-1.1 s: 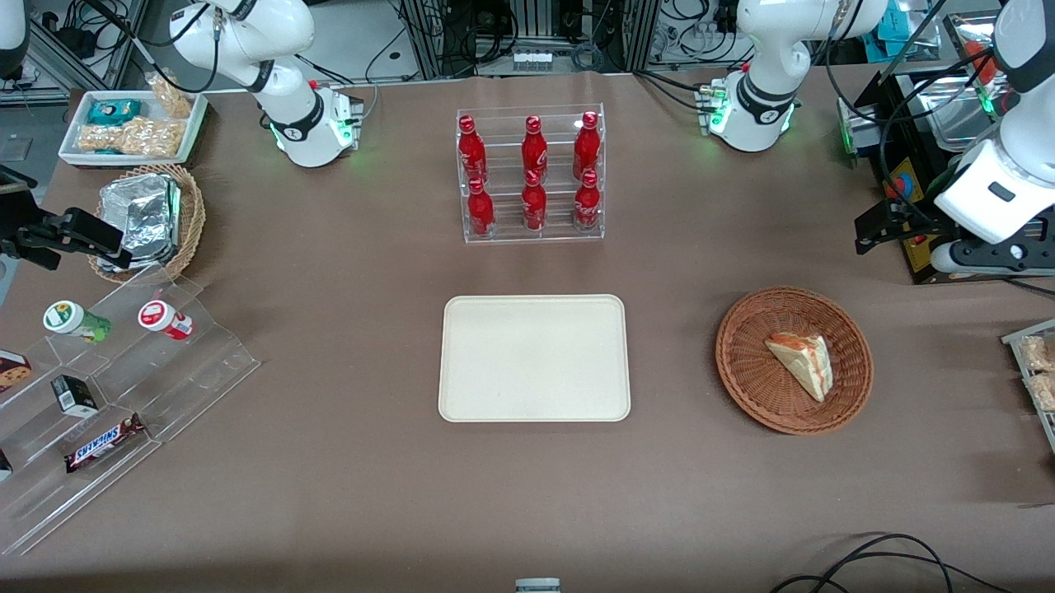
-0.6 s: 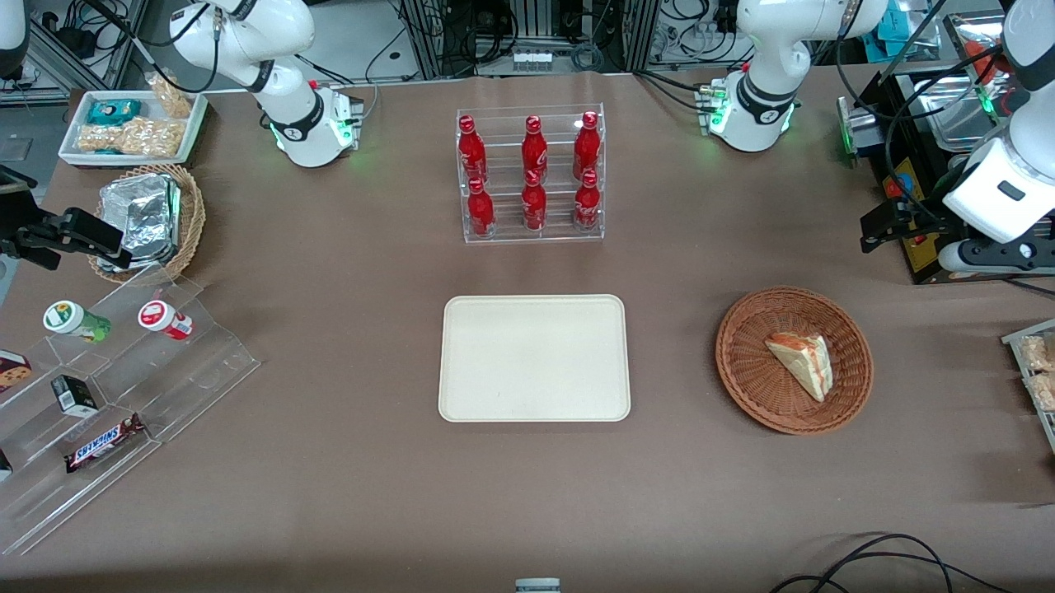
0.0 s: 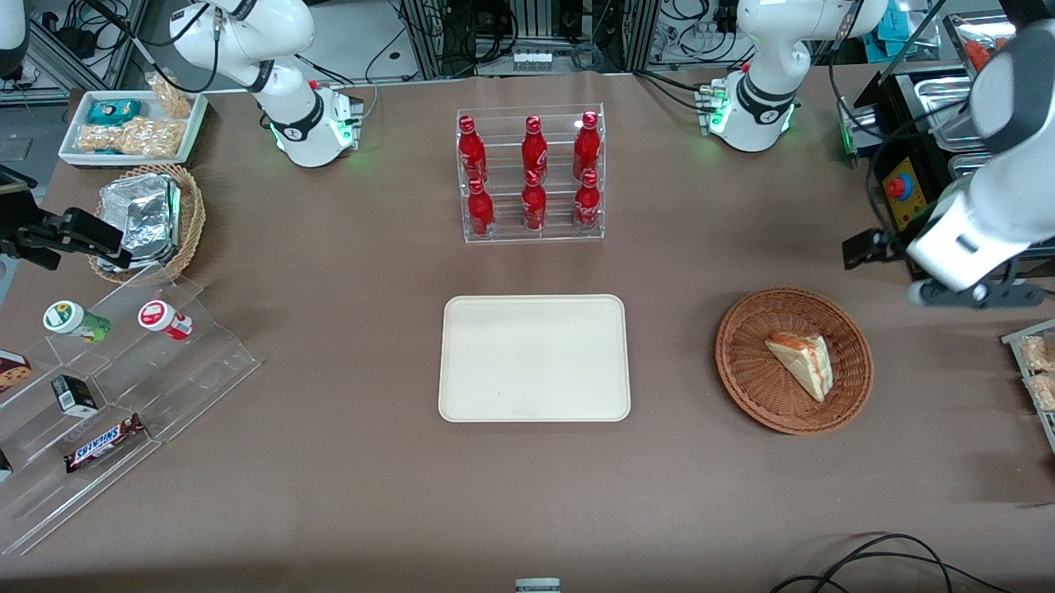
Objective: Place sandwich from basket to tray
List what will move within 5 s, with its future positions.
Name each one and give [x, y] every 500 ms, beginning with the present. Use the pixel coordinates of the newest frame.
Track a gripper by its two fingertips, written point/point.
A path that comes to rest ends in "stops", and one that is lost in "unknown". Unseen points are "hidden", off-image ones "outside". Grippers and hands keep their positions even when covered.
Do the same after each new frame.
triangular sandwich: [803, 362] [803, 362] [803, 362] [803, 361] [788, 353] [691, 355] [582, 354] [531, 354] stops
gripper: [849, 264]/[912, 264] [801, 324]/[852, 319] [791, 357]/[829, 331] [797, 371]/[816, 346] [804, 353]/[813, 341] [686, 352]/[693, 348] [576, 340]/[583, 339] [529, 341]/[536, 340] [527, 350]/[545, 348] [536, 333]/[586, 324] [631, 320]/[682, 300]

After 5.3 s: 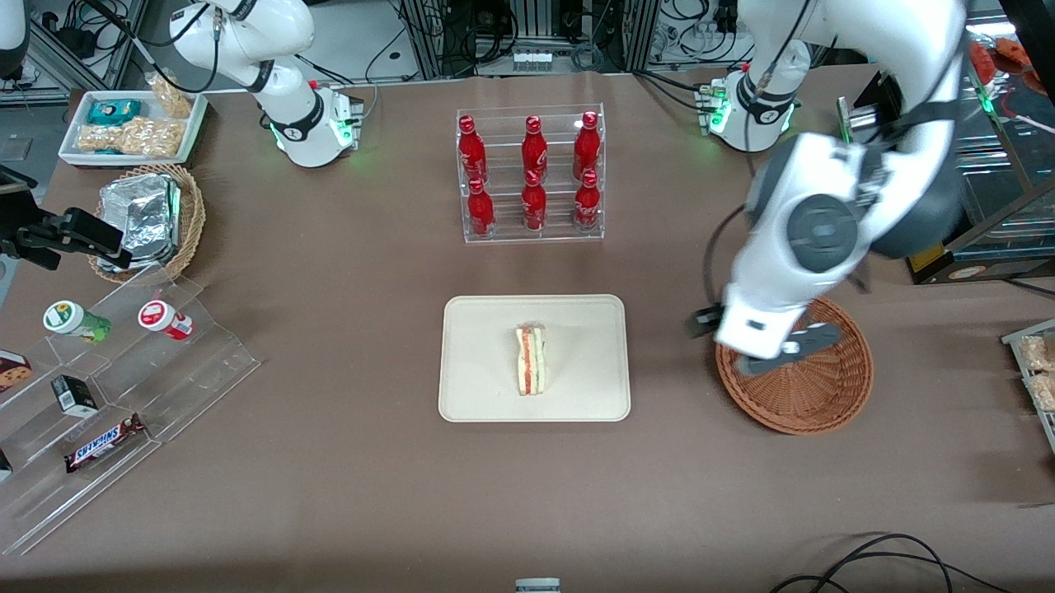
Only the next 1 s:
gripper: [702, 330]/[753, 308] [803, 275]/[859, 261] [859, 251]/[925, 253]

